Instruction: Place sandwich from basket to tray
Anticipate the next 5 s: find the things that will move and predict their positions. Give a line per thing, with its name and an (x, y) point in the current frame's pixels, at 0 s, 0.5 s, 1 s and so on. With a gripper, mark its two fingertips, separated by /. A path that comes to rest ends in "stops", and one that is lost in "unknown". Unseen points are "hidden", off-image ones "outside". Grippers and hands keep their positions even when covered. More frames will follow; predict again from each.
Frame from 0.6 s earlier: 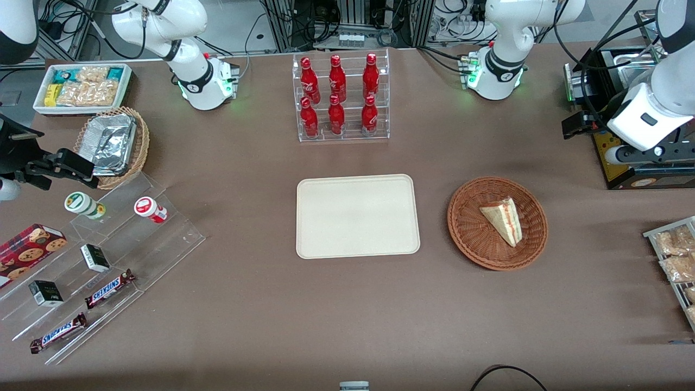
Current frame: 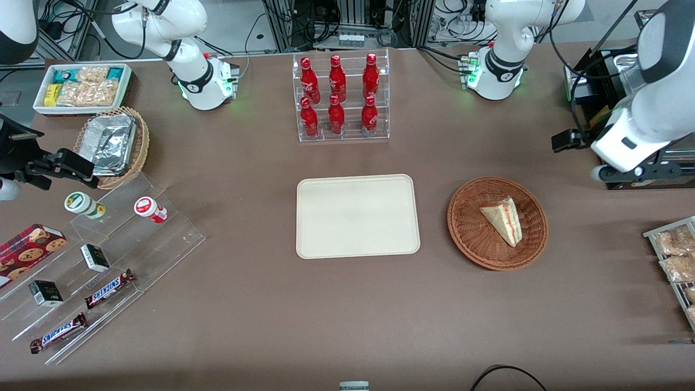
triangular sandwich: (503, 219) (503, 219) (503, 219) (503, 219) (503, 219) (503, 219) (503, 223) (500, 219) (467, 213) (418, 212) (393, 213)
gripper: (557, 148)/(600, 145) (535, 174)/(573, 172) (517, 190)/(550, 187) (504, 201)/(532, 189) (497, 215)/(515, 194) (494, 218)/(512, 197) (494, 219)/(507, 203) (502, 210)/(507, 205) (468, 195)/(473, 194) (419, 195)/(424, 194) (375, 198)/(379, 197)

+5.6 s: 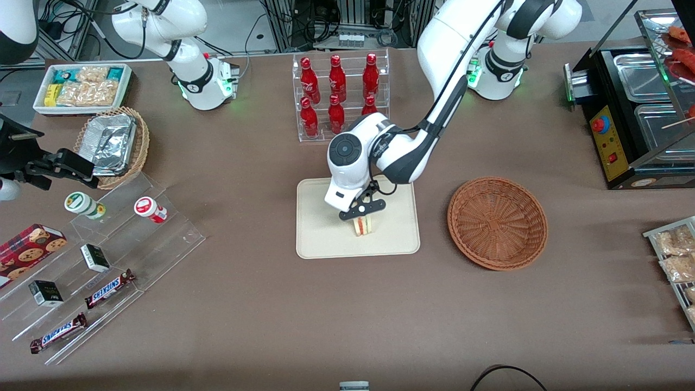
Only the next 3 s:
gripper: (356, 201)/(360, 200) (356, 205)/(365, 201) (349, 205)/(378, 195) (398, 197)/(430, 186) (455, 190)/(491, 182) (502, 178)/(540, 172) (540, 157)/(581, 155)

